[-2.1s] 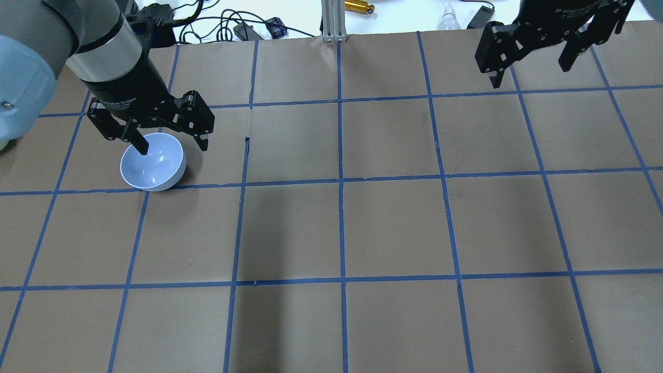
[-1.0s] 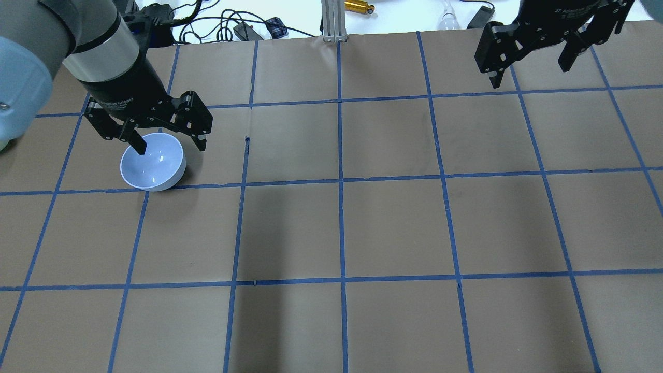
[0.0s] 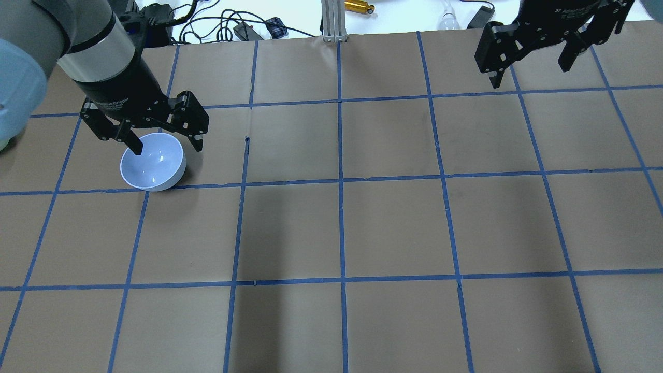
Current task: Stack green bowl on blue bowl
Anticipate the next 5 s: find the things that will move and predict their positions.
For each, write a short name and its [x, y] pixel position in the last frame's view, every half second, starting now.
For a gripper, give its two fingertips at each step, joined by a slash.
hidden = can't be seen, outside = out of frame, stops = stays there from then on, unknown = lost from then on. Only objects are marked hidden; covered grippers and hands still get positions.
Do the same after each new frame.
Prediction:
robot's left gripper: [144, 151]/[198, 147] [143, 151]/[198, 148] [146, 153]/[200, 150] [140, 144]/[192, 145] [97, 130]/[141, 139] [55, 123]/[90, 139] [20, 118]/[46, 140] outside/[7, 147] outside outside outside

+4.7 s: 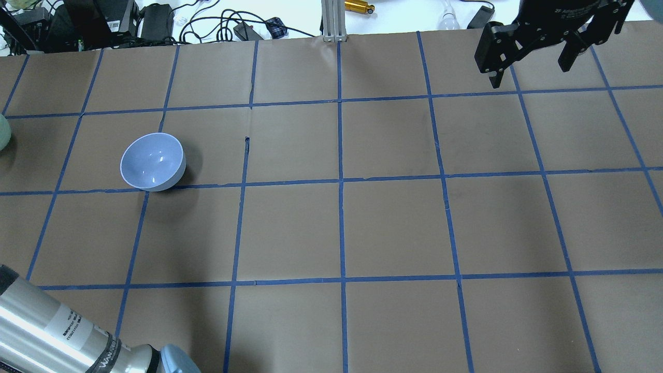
green bowl: [1, 133] [1, 133] [1, 133] [1, 133] [1, 132] [1, 130] [0, 130] [1, 123] [3, 113] [6, 103] [29, 95]
robot's left gripper: outside outside outside outside outside outside outside outside outside outside [38, 114]/[39, 115]

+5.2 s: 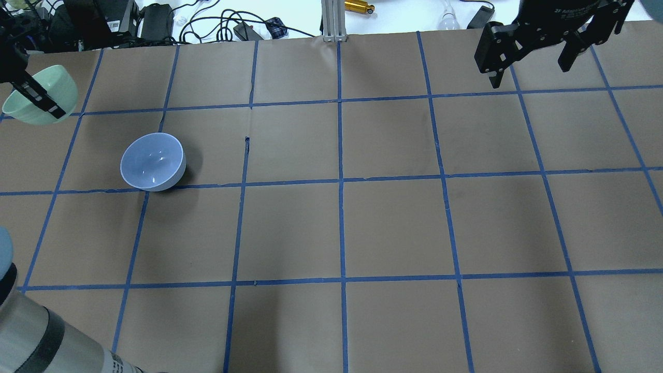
green bowl: [41, 96] [88, 111] [113, 130] [126, 149] [144, 159] stops
robot's left gripper: [57, 114]/[59, 115] [116, 124]/[118, 126] [144, 145]/[146, 146] [155, 161]/[157, 162] [158, 165]/[166, 168] [141, 147]/[175, 160] [134, 136]/[176, 142] [149, 128]/[199, 129] [159, 137]/[213, 137] stops

